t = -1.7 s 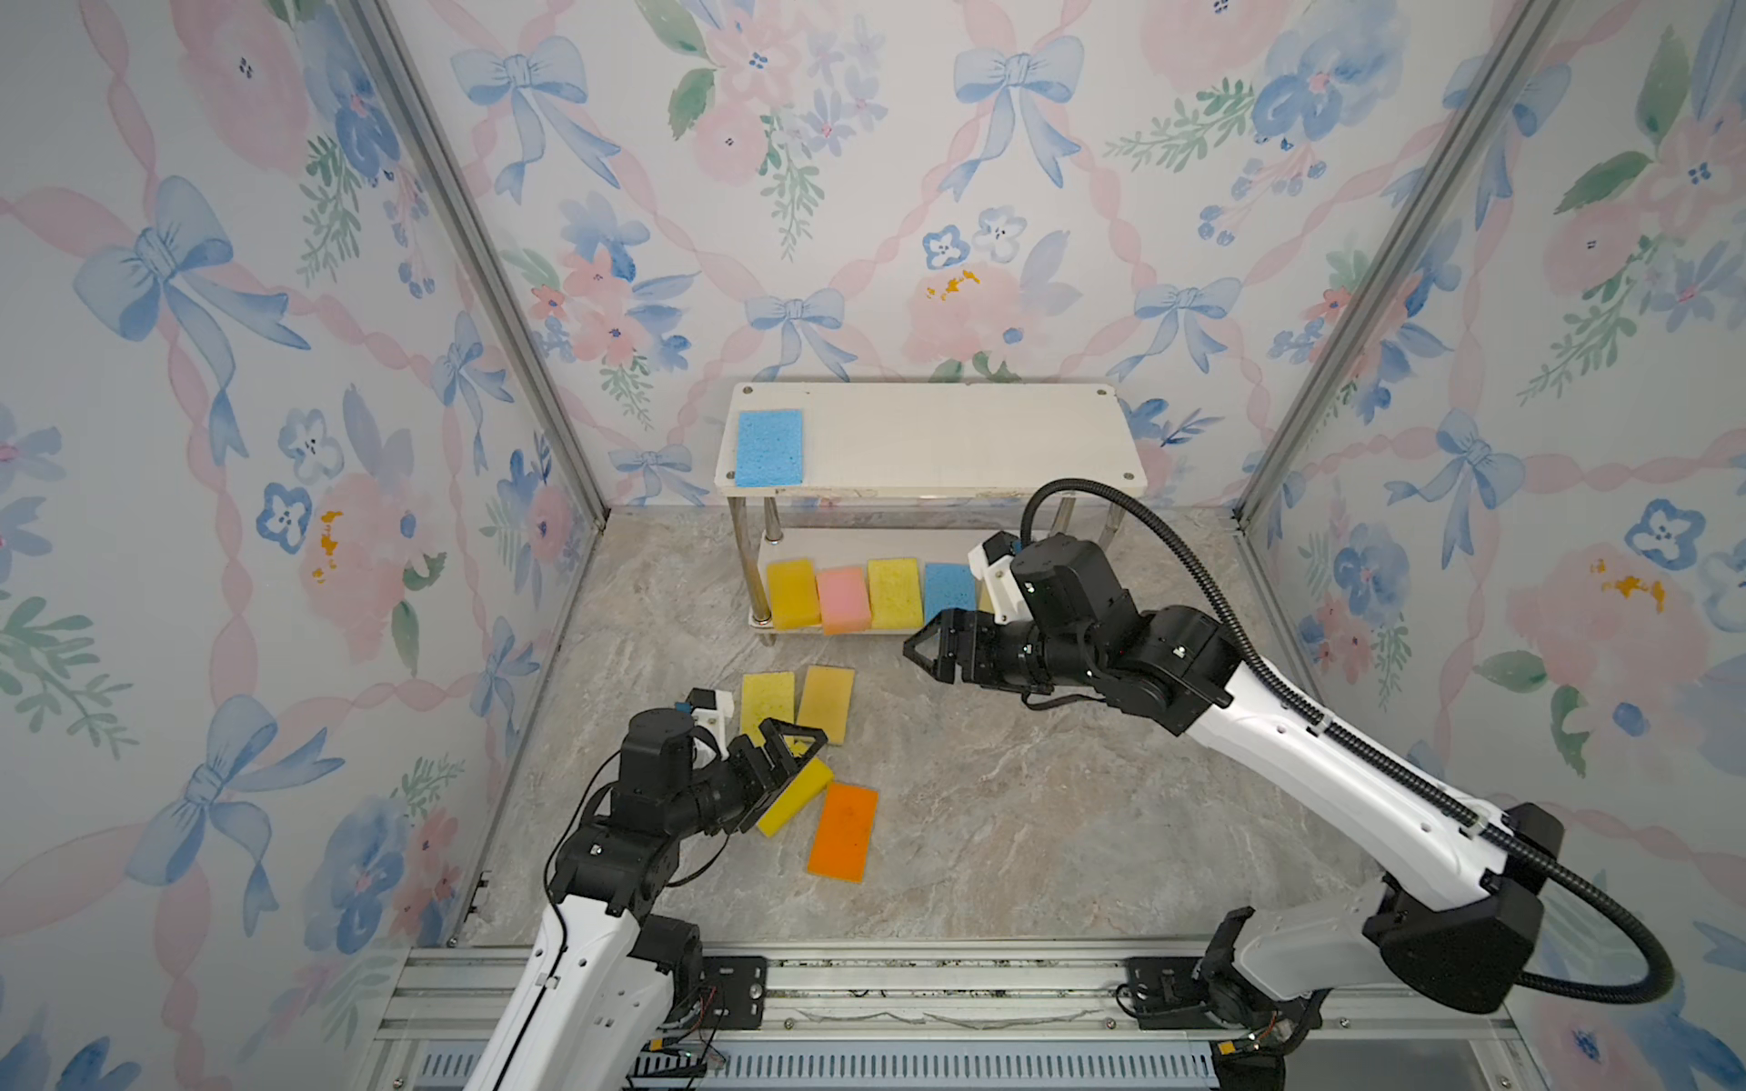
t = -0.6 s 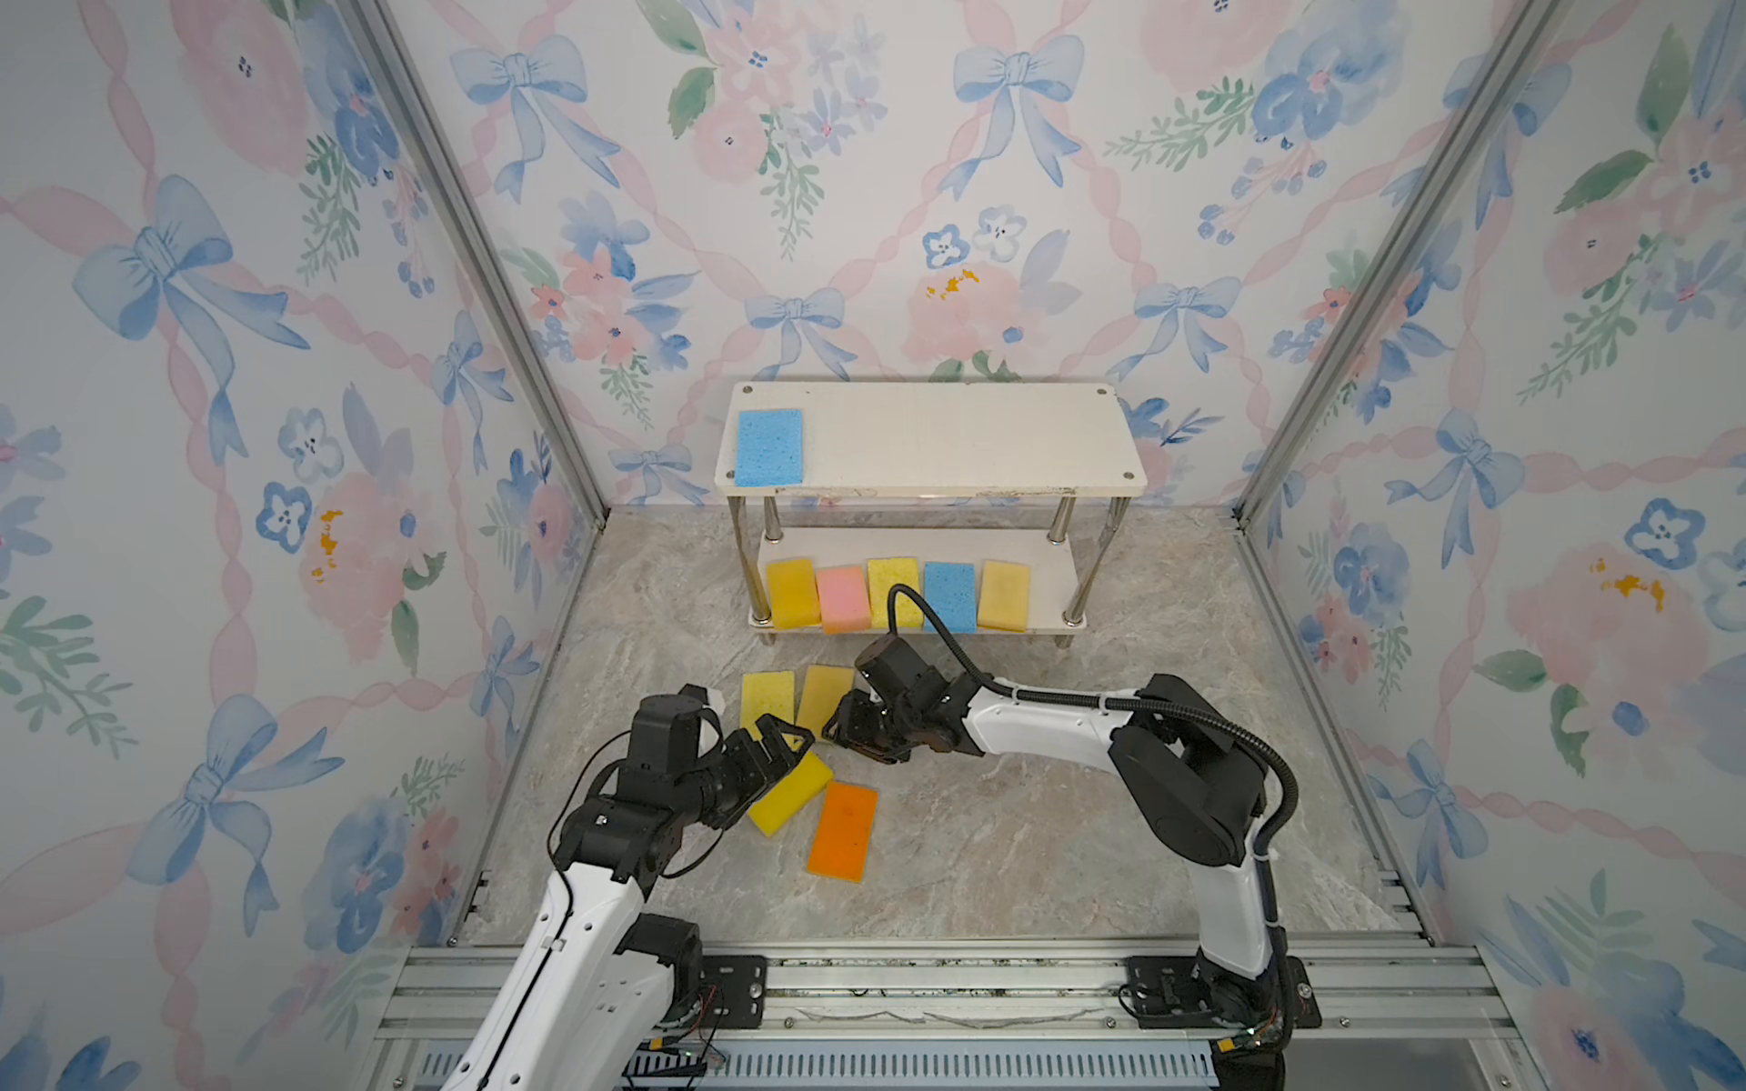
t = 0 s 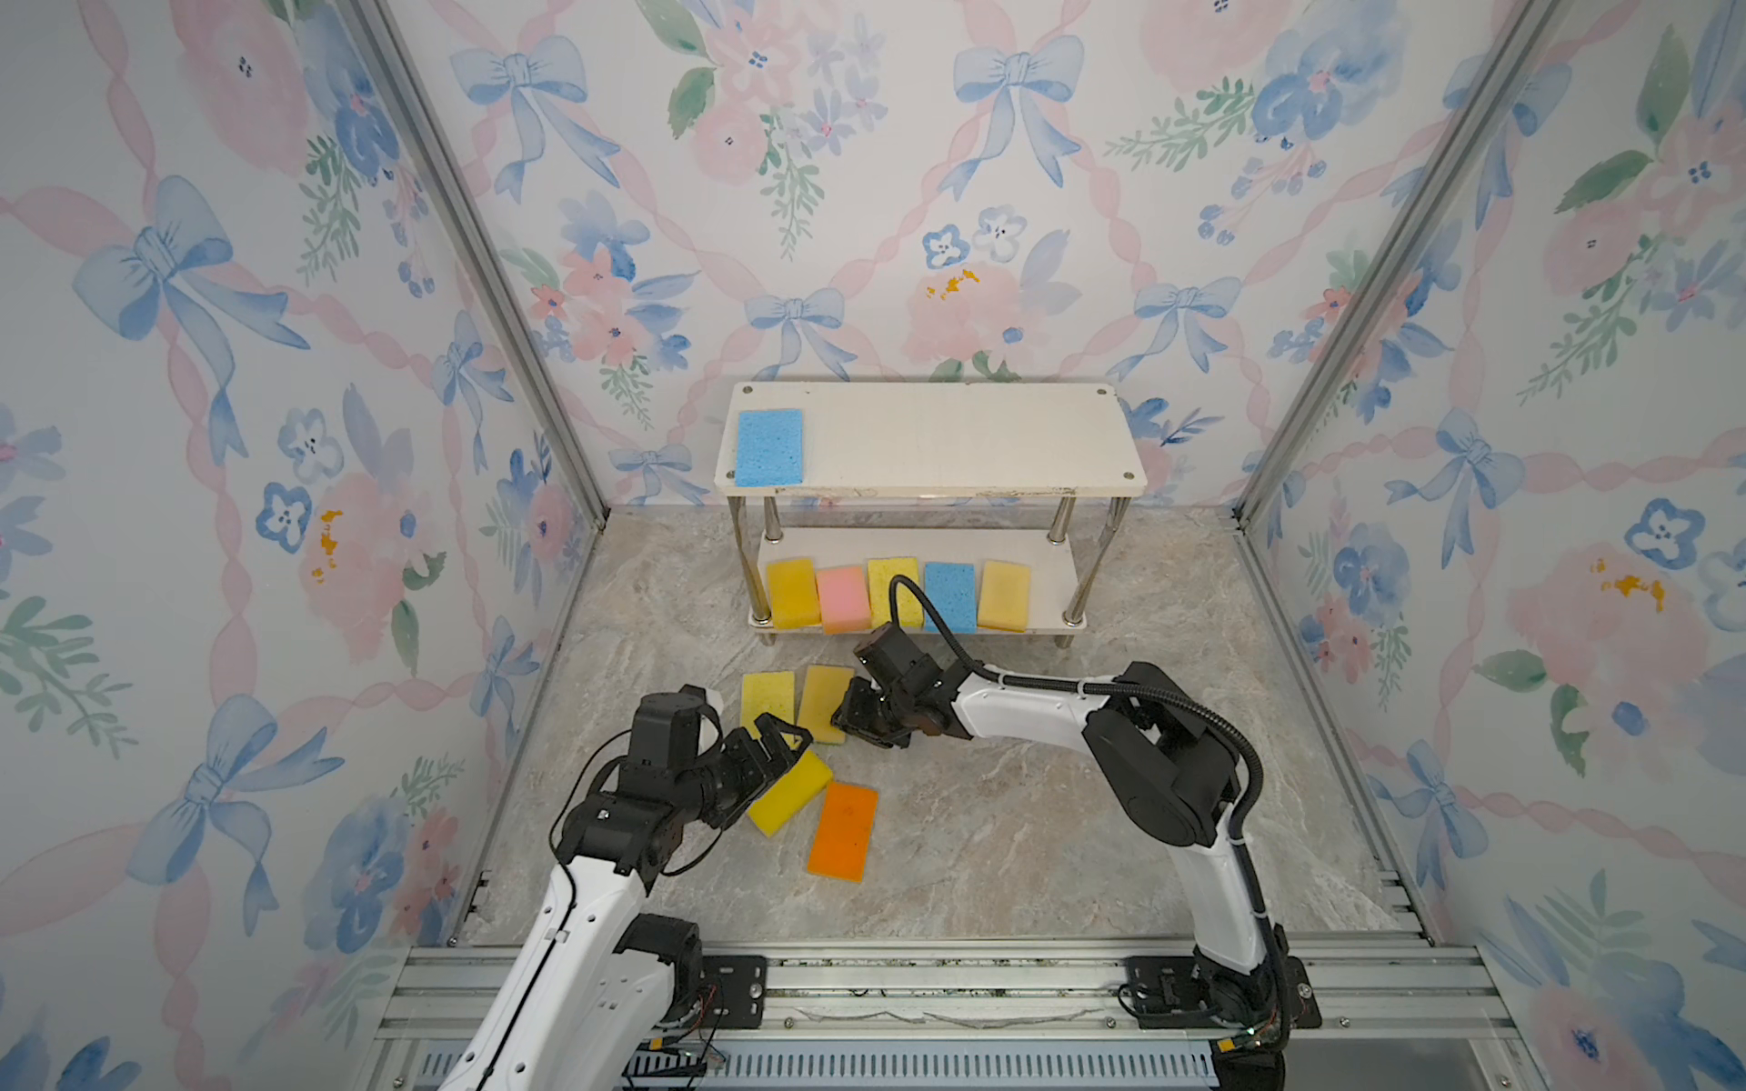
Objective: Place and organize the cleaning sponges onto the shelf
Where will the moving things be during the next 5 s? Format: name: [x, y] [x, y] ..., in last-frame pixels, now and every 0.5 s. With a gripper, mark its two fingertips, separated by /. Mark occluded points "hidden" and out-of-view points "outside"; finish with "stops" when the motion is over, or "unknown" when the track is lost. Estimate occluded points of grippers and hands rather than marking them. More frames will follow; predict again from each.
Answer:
yellow sponge with green backing: [824, 701] [860, 705] [896, 708] [925, 712] [932, 707] [929, 700] [924, 693] [921, 689] [919, 687] [928, 679] [896, 580]
robot's left gripper: [764, 775]/[807, 734] [763, 776]/[805, 733] [816, 745]/[866, 717] [887, 717]/[925, 697] [920, 685]/[926, 680] [920, 678]/[922, 676] [909, 669]/[911, 667] [904, 665]/[906, 664] [905, 665]/[906, 664] [886, 671]/[905, 647] [817, 729]/[846, 691]
robot's right gripper: [833, 719]/[851, 727] [841, 720]/[843, 721] [904, 721]/[905, 721] [953, 733]/[955, 733] [953, 732]/[957, 733] [961, 724]/[986, 733] [945, 727]/[966, 737] [936, 726]/[955, 737] [933, 732]/[943, 737] [950, 728]/[951, 728] [938, 631]/[939, 631]

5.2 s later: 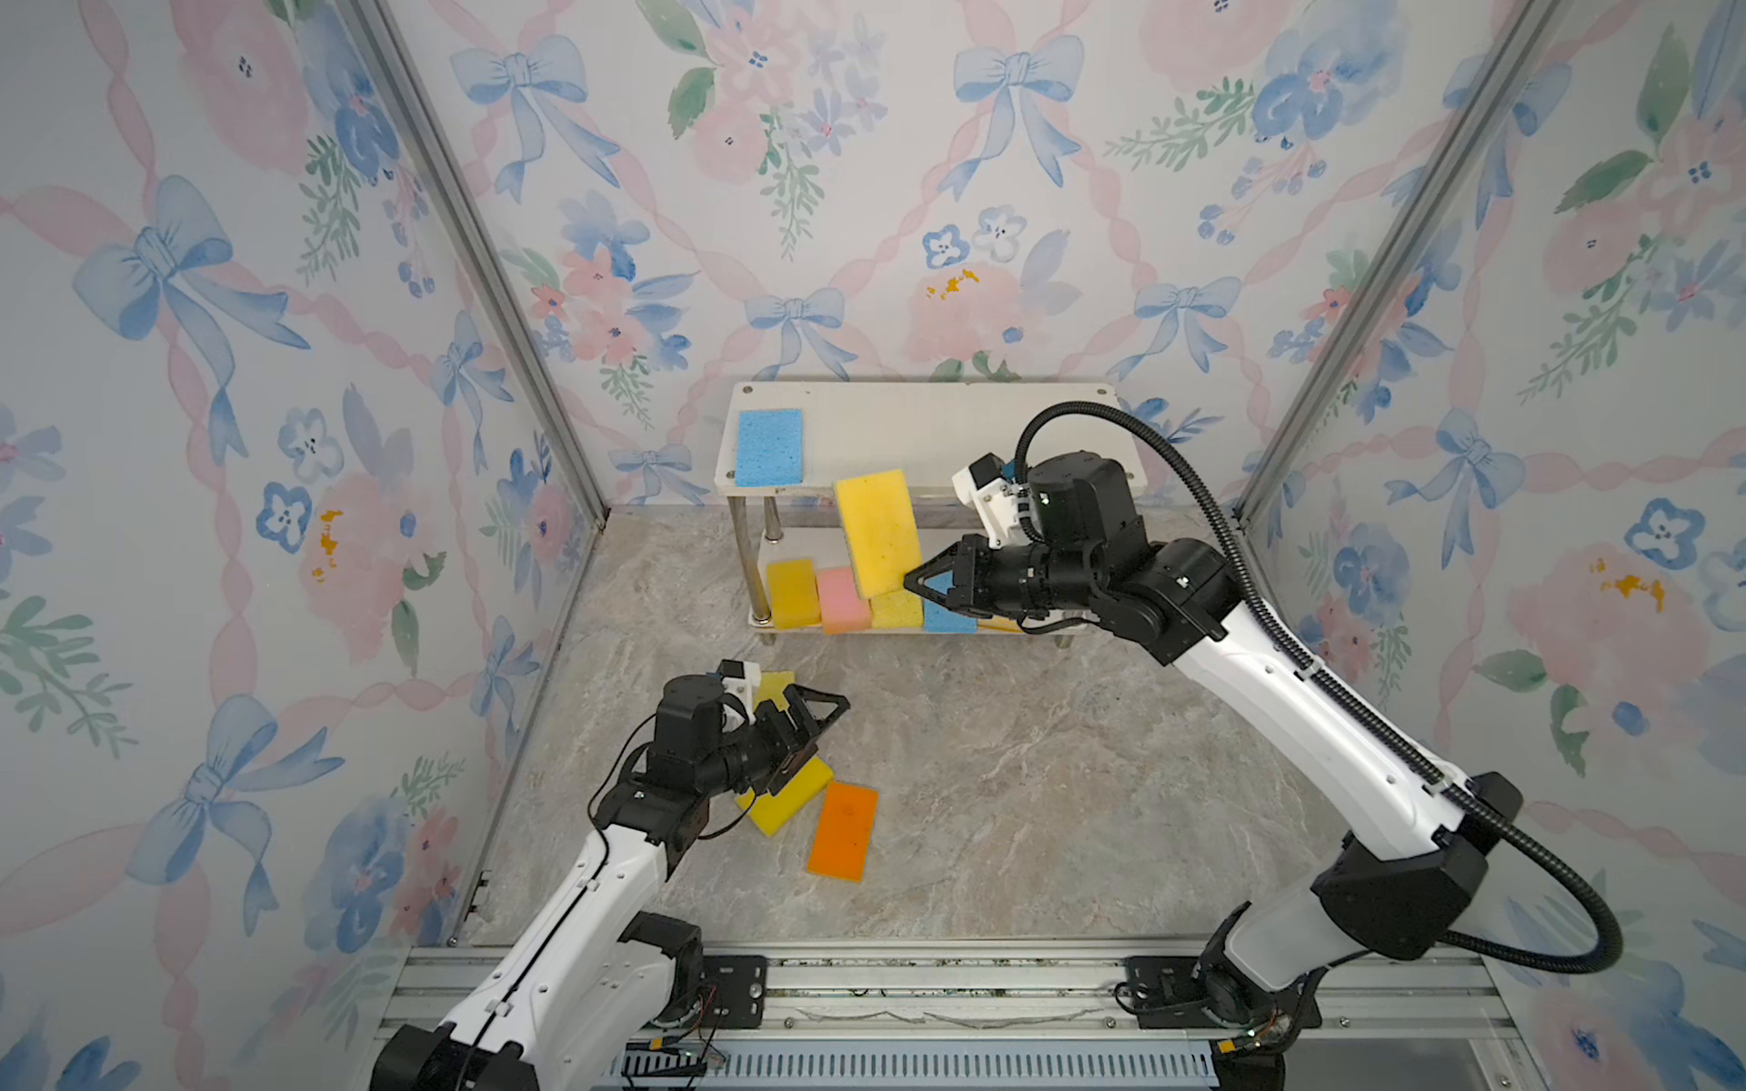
yellow sponge with green backing: [878, 532] [829, 442] [851, 431] [842, 438] [842, 441] [845, 442] [848, 444] [841, 445] stops
robot's left gripper: [815, 742]/[844, 703] [817, 754]/[846, 716] [818, 760]/[847, 721] [818, 762]/[848, 723] [819, 763]/[850, 724] [821, 758]/[852, 719] [821, 759]/[852, 720] [820, 761]/[851, 722] [819, 761]/[851, 723] [818, 763]/[850, 725] [814, 773]/[860, 741]
robot's right gripper: [909, 581]/[911, 582] [855, 490]/[857, 491] [865, 477]/[867, 479] [851, 470]/[859, 476] [844, 460]/[863, 475] [870, 454]/[905, 477] [871, 424]/[903, 450] [849, 412]/[877, 441] [837, 403]/[861, 434] [835, 402]/[859, 434] [893, 417]/[924, 446]

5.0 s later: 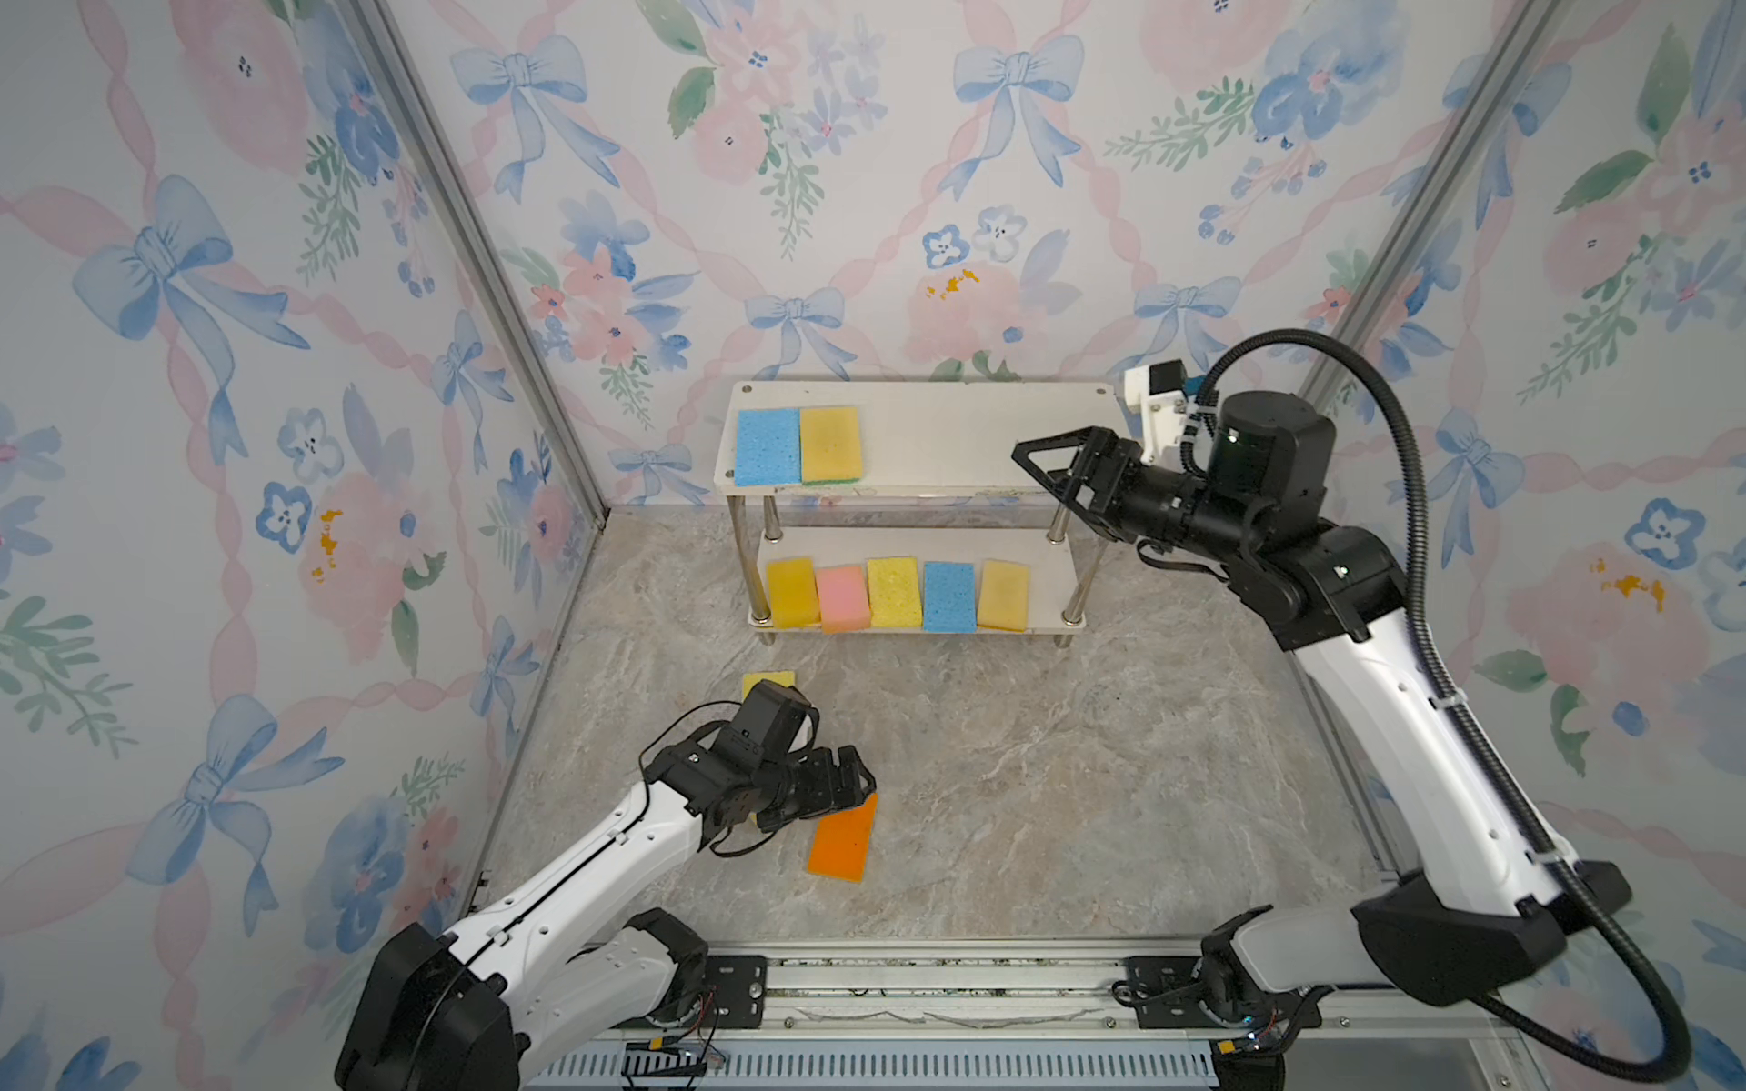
orange sponge: [843, 829] [843, 829] [843, 829] [851, 827] [907, 776] [940, 764] [943, 757] [956, 737] [953, 653] [934, 651] [924, 653]
robot's left gripper: [817, 777]/[865, 747] [817, 816]/[878, 806] [821, 819]/[886, 823] [834, 811]/[879, 817] [893, 765]/[934, 765] [928, 758]/[968, 750] [929, 748]/[968, 737] [897, 724]/[952, 700] [916, 667]/[936, 636] [927, 640]/[931, 632] [918, 634]/[918, 633]
robot's right gripper: [903, 416]/[934, 445] [1099, 531]/[1129, 559] [1109, 609]/[1142, 637] [1086, 636]/[1120, 662] [1056, 682]/[1095, 705] [967, 789]/[1013, 793] [936, 782]/[965, 784] [953, 763]/[962, 765] [965, 669]/[970, 673] [936, 678]/[941, 683] [972, 672]/[999, 688]

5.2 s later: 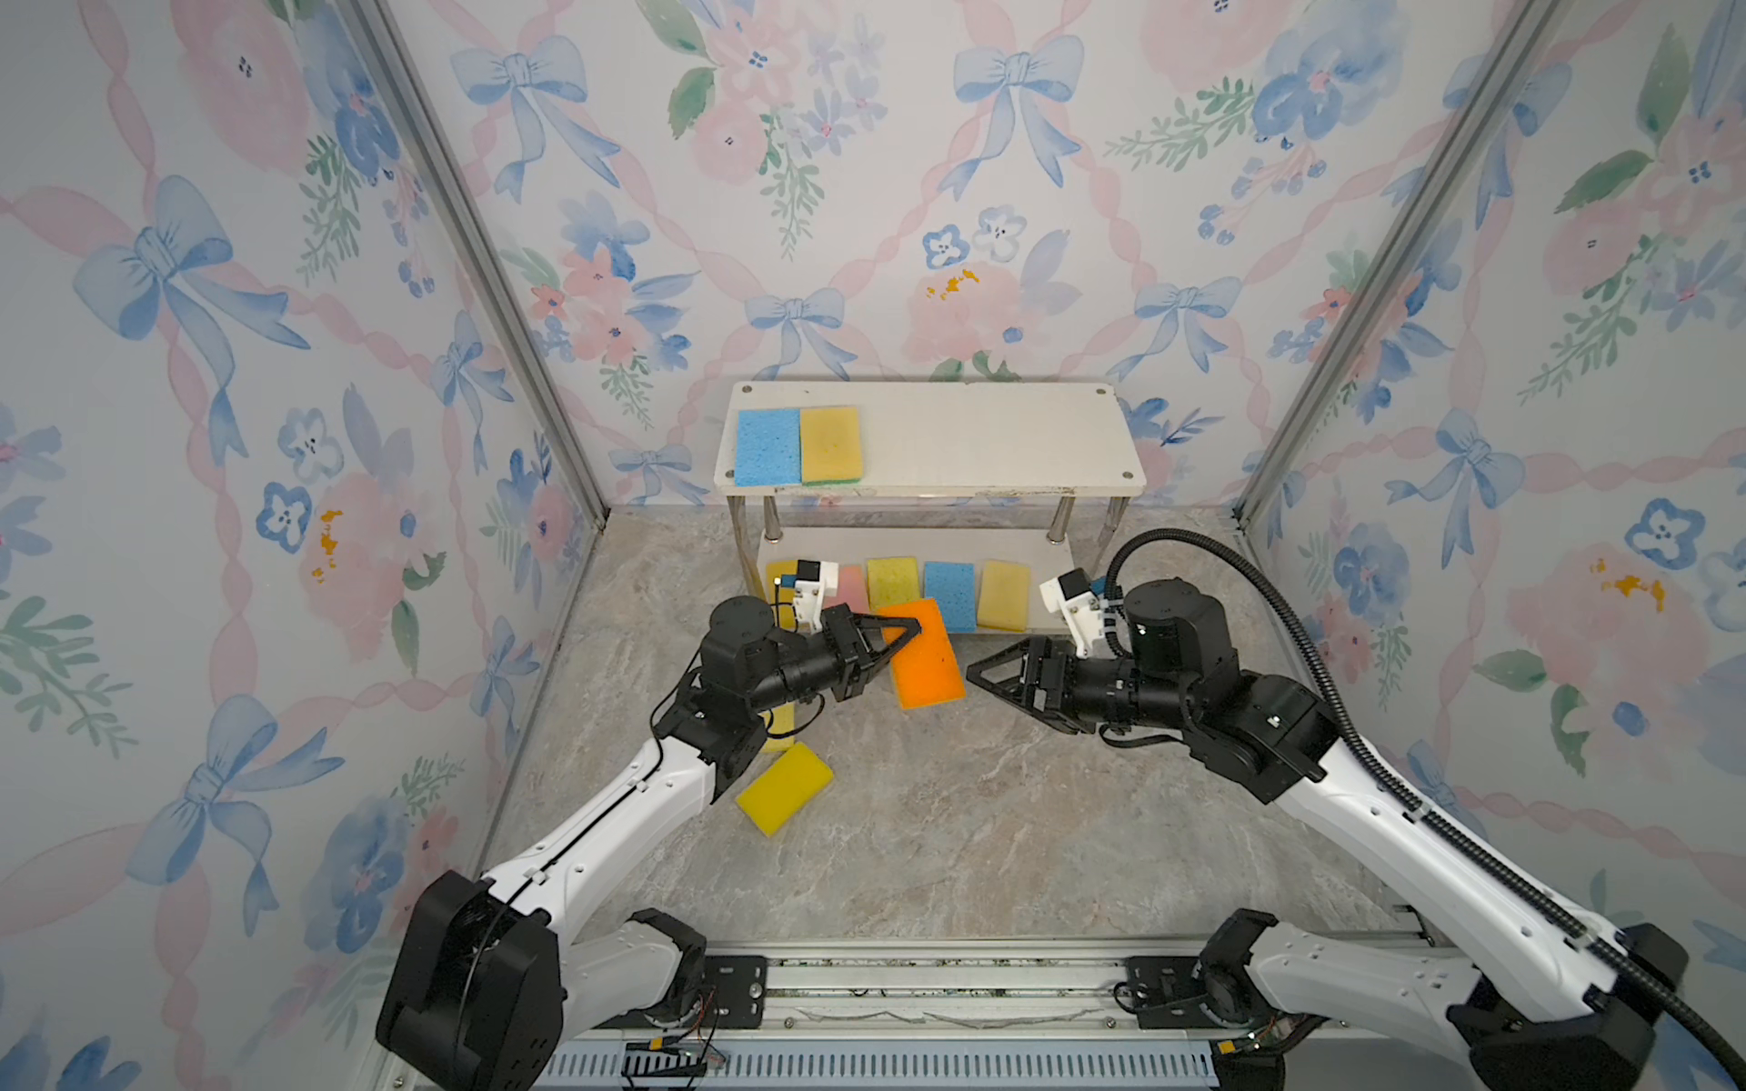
orange sponge: [922, 652] [922, 652] [919, 652] [945, 633] [968, 559] [922, 457] [896, 424] [892, 426] stops
robot's left gripper: [917, 633]/[918, 633] [916, 631]/[916, 630] [914, 630]/[915, 630] [898, 639]/[907, 618] [857, 654]/[877, 627] [847, 716]/[887, 685] [833, 718]/[875, 687] stops
robot's right gripper: [968, 675]/[994, 691] [941, 683]/[961, 694] [945, 683]/[953, 688] [964, 680]/[966, 681] [1025, 596]/[1027, 596] [945, 483]/[946, 484] [917, 458]/[917, 459] [919, 459]/[921, 462] [911, 449]/[920, 464] [912, 463]/[913, 464] [910, 451]/[911, 452]

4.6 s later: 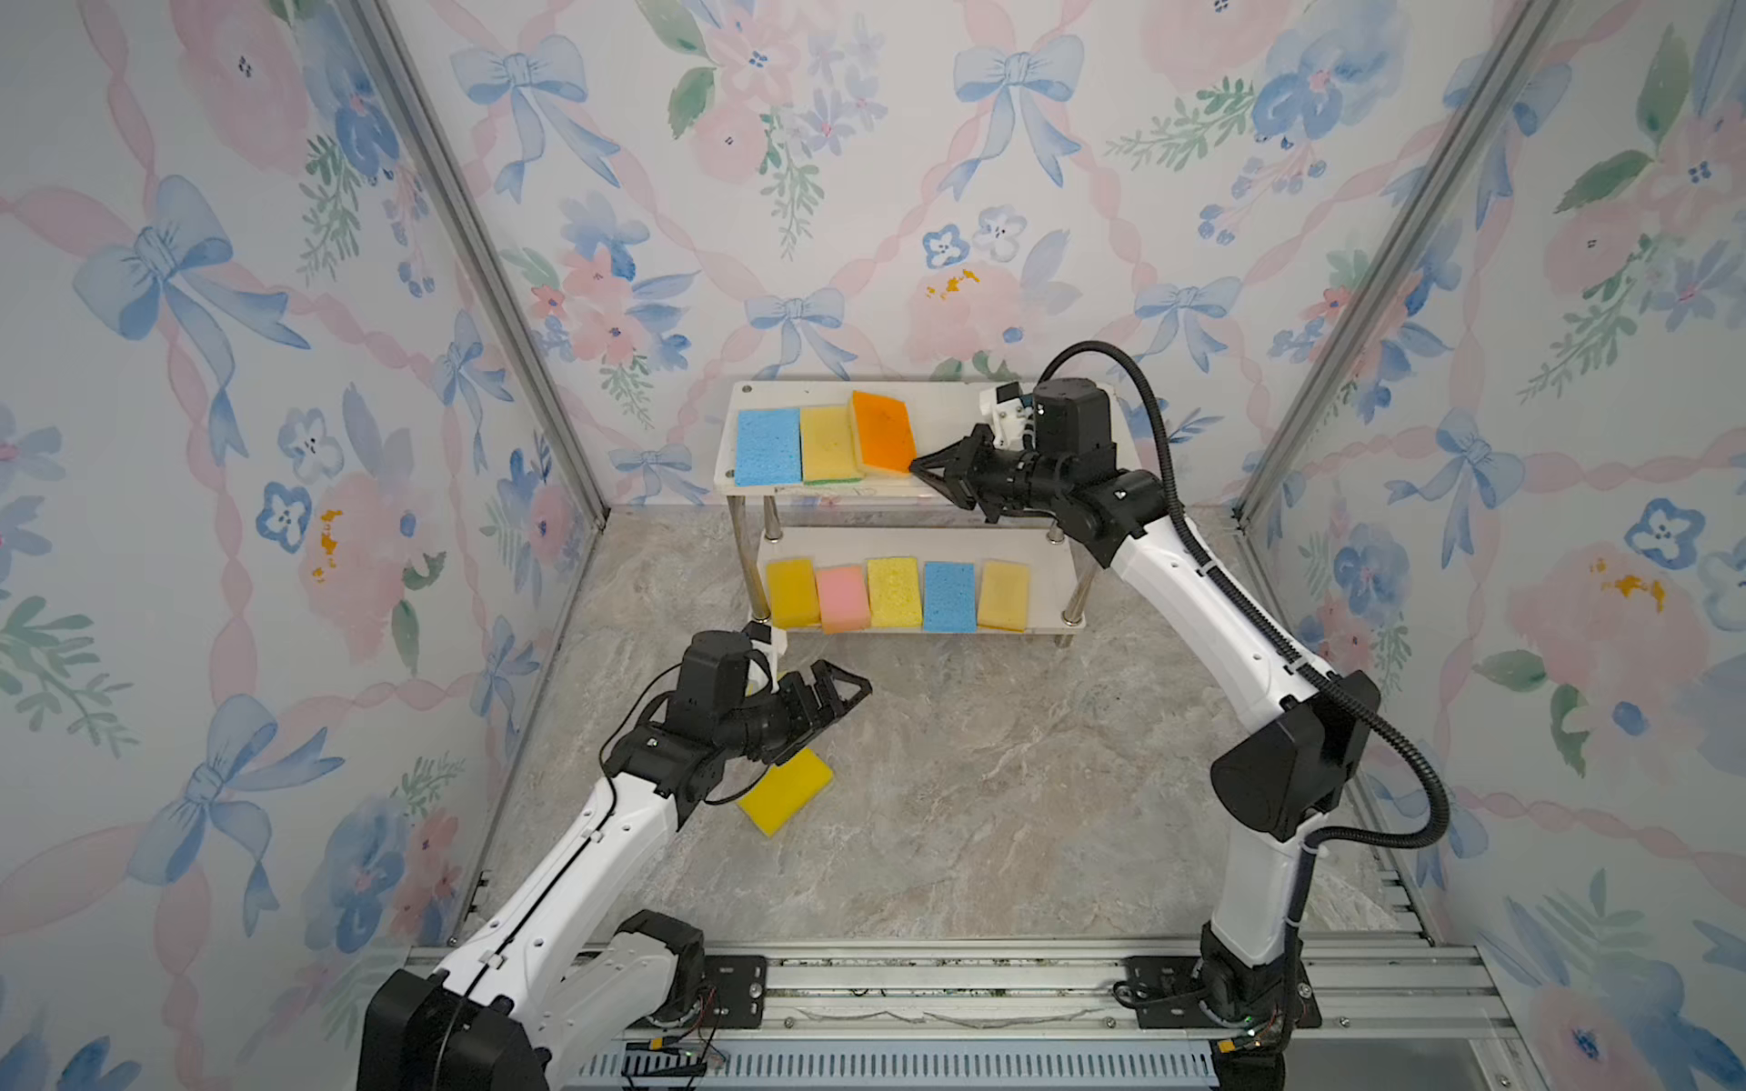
robot's right gripper: [912, 466]/[913, 466] [912, 450]/[912, 451] [940, 446]/[940, 447] [937, 471]/[938, 472] [914, 469]/[921, 479] [919, 462]/[937, 485] [895, 509]/[898, 512] [872, 500]/[872, 500] [867, 493]/[868, 494] [873, 492]/[874, 492] [906, 488]/[907, 488]

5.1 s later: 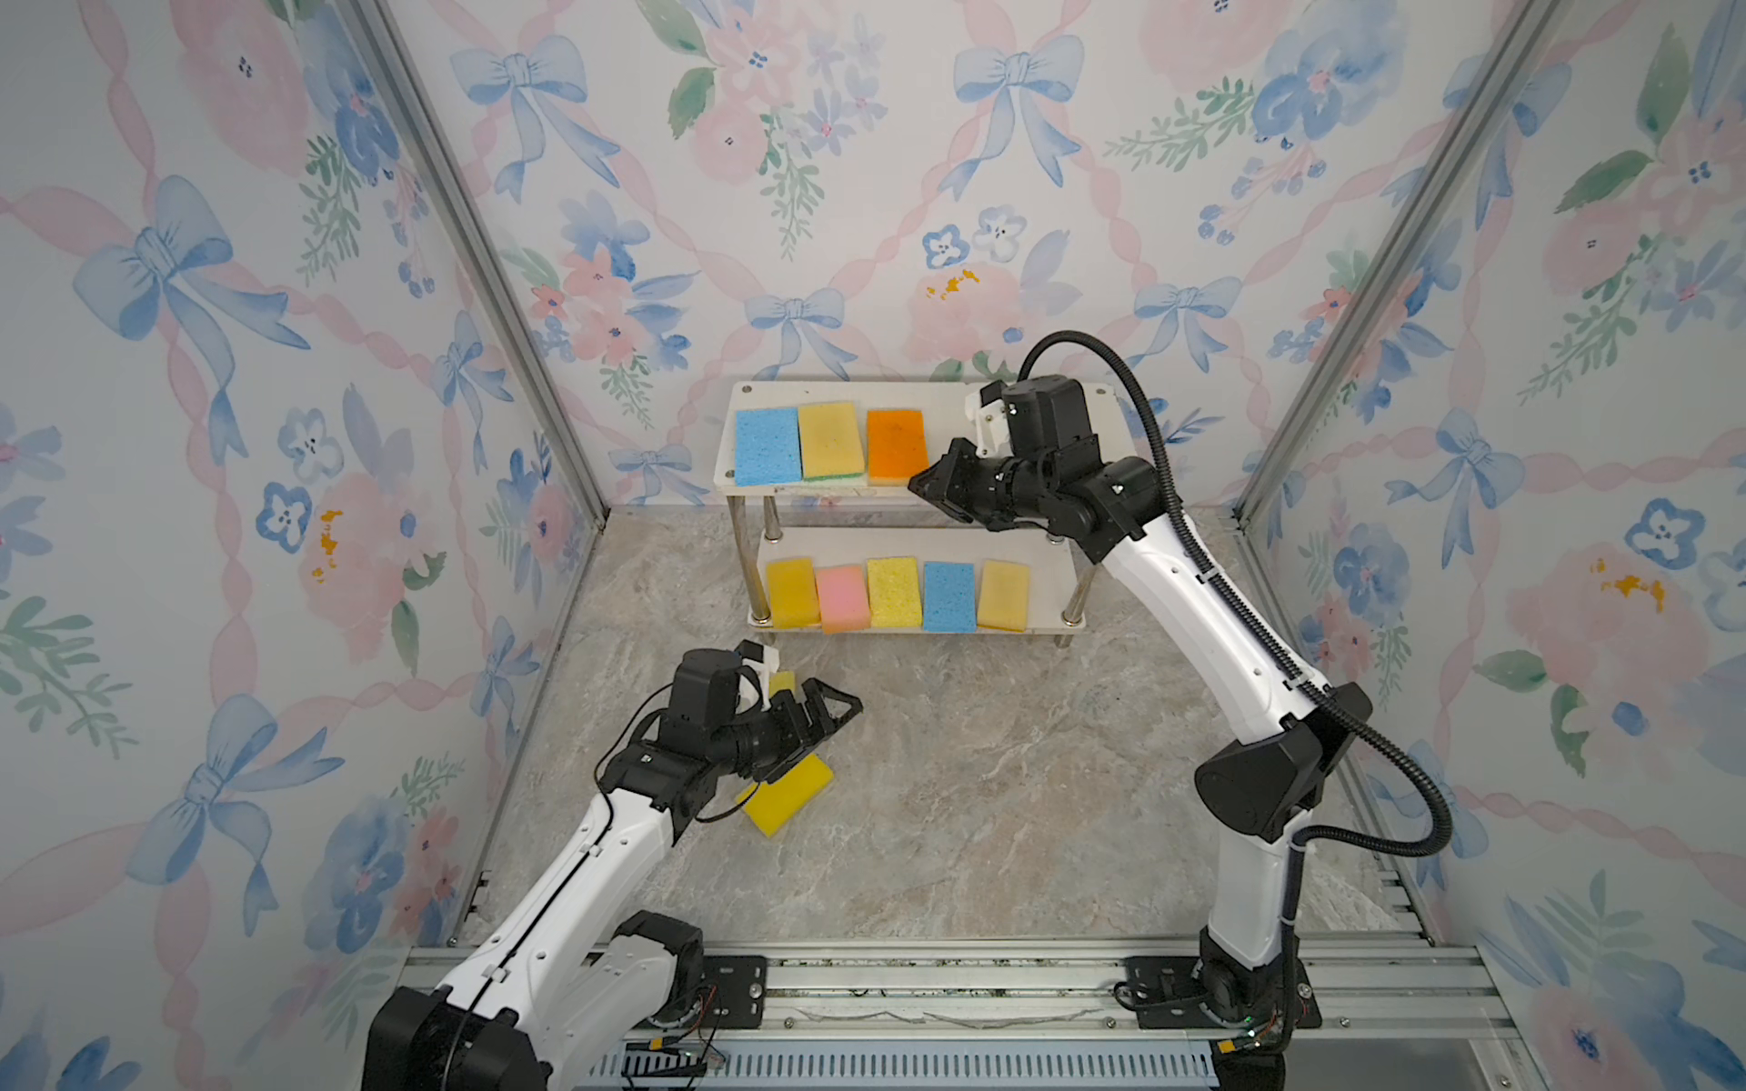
bright yellow sponge: [786, 791] [786, 791] [786, 791] [786, 791] [786, 791] [786, 791] [786, 791] [786, 791] [786, 791] [812, 798] [877, 803]
robot's left gripper: [817, 736]/[857, 704] [817, 737]/[857, 704] [817, 731]/[857, 697] [817, 731]/[857, 697] [816, 730]/[856, 696] [815, 730]/[855, 696] [774, 733]/[829, 703] [752, 760]/[813, 737] [753, 770]/[814, 753] [787, 783]/[849, 773] [854, 802]/[913, 801]
robot's right gripper: [913, 483]/[913, 483] [917, 475]/[917, 476] [921, 474]/[921, 475] [950, 432]/[950, 433] [926, 448]/[927, 449] [918, 450]/[919, 451] [996, 468]/[1006, 475] [1045, 639]/[1069, 653] [1047, 658]/[1075, 674] stops

